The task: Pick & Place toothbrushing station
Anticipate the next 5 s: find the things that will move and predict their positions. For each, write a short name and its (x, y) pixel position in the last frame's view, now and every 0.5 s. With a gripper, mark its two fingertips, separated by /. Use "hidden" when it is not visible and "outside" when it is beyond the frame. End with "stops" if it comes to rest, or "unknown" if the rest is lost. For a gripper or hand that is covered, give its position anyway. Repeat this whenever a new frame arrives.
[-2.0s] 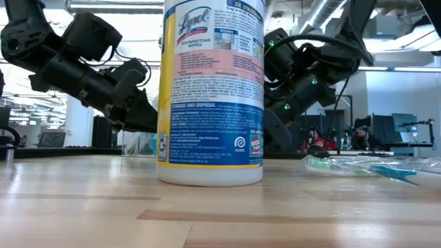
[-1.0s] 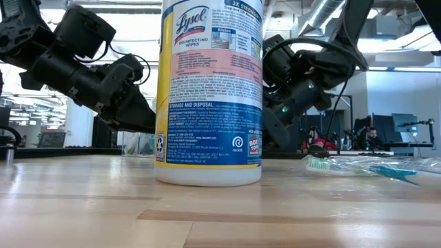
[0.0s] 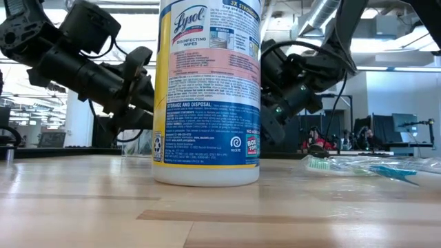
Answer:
robot's left gripper: (168, 127)/(173, 118) (167, 135)/(172, 124) (167, 140)/(174, 130) (189, 118)/(196, 105) (187, 121)/(198, 113) (193, 126)/(200, 121) (179, 134)/(194, 125) (173, 148)/(196, 136) (175, 165)/(199, 153) (177, 167)/(200, 155) (177, 167)/(197, 157)
robot's right gripper: (208, 161)/(207, 160) (226, 162)/(225, 162) (236, 143)/(237, 144) (269, 106)/(271, 110) (294, 95)/(297, 98) (305, 99)/(308, 102) (309, 101)/(312, 103) (313, 103)/(316, 105) stops

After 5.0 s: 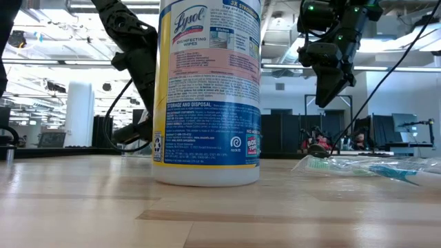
teal toothpaste tube: hidden hidden hidden (156, 98) (151, 101) (149, 104) (153, 105) (154, 112) (153, 117) (153, 118) hidden
robot's left gripper: (177, 167)/(197, 157) (182, 165)/(190, 161) (188, 128)/(194, 124) (157, 89)/(164, 86) (152, 86)/(158, 84) (154, 93)/(160, 91) (154, 91)/(160, 91) (157, 97)/(162, 96) (154, 103)/(159, 101) (155, 103)/(161, 102) (158, 105)/(165, 103)
robot's right gripper: (317, 104)/(319, 107) (317, 105)/(320, 107) (307, 101)/(309, 103) (294, 96)/(297, 98) stops

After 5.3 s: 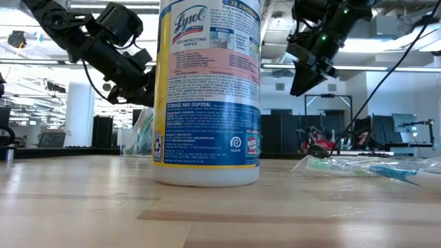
robot's left gripper: (160, 105)/(166, 103) (164, 83)/(170, 80) (173, 90)/(177, 87) (175, 102)/(180, 99) (170, 104)/(175, 102) (169, 111)/(174, 109) (168, 80)/(173, 77) (168, 75)/(173, 70) (171, 74)/(175, 69) (175, 72)/(178, 66) (175, 71)/(178, 66)
robot's right gripper: (291, 94)/(295, 95) (290, 93)/(294, 94) (290, 93)/(293, 94) (290, 93)/(293, 94) (290, 93)/(293, 94) (290, 93)/(293, 94) (288, 92)/(291, 94) (318, 94)/(319, 99) (338, 86)/(340, 92) (355, 119)/(359, 125) (353, 135)/(359, 139)

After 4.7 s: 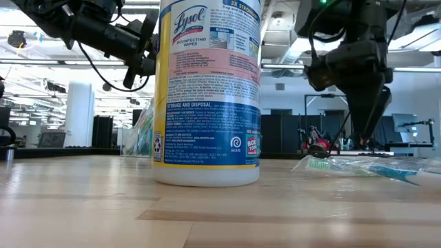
wrapped blue toothbrush: (382, 162) (382, 162) (382, 160) (380, 153) (354, 128) (322, 100) hidden hidden hidden hidden hidden
robot's left gripper: (175, 71)/(178, 66) (175, 71)/(178, 66) (175, 71)/(178, 66) (175, 71)/(178, 66) (175, 71)/(178, 65) (175, 71)/(178, 65) (180, 62)/(182, 56) (185, 38)/(186, 30) (190, 36)/(191, 21) (209, 32)/(210, 15) (214, 33)/(214, 16)
robot's right gripper: (358, 132)/(363, 138) (357, 147)/(362, 149) (359, 161)/(362, 161) (361, 161)/(361, 161) (320, 120)/(320, 120) (264, 71)/(264, 71) (229, 39)/(229, 39) (220, 16)/(220, 16) stops

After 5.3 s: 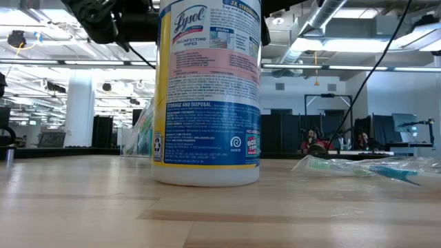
robot's left gripper: (223, 35)/(224, 19) (223, 32)/(224, 20) (223, 26)/(223, 25) (204, 36)/(204, 35) (192, 57)/(192, 57) (190, 74)/(191, 73) (191, 85)/(192, 84) (190, 85)/(193, 84) (191, 86)/(195, 84) (189, 81)/(195, 78) (183, 55)/(189, 51)
robot's right gripper: (220, 16)/(220, 16) (220, 16)/(220, 16) (219, 15)/(221, 19) (219, 15)/(222, 22) (219, 15)/(222, 22) (219, 15)/(222, 22) (219, 14)/(222, 22) (219, 14)/(222, 22) (219, 14)/(222, 22) (220, 18)/(223, 26) (250, 50)/(254, 55)

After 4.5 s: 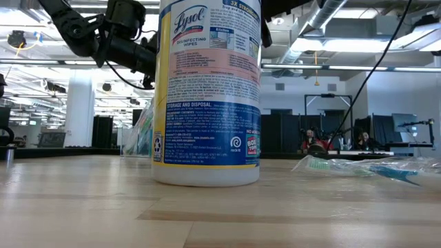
wrapped pink and white toothbrush: (408, 163) (408, 163) (408, 163) (408, 163) (408, 163) (408, 163) (408, 163) (408, 163) (405, 163) (387, 159) (344, 128)
robot's left gripper: (189, 81)/(195, 78) (183, 55)/(189, 51) (186, 56)/(191, 49) (189, 53)/(193, 45) stops
robot's right gripper: (220, 18)/(223, 26) (250, 50)/(254, 55) (328, 87)/(329, 90) (369, 105)/(366, 106) (394, 127)/(389, 127) (411, 147)/(404, 145) (409, 153)/(402, 151) (412, 158)/(405, 157) (432, 173)/(424, 171) (398, 165)/(398, 165) (358, 132)/(358, 132)

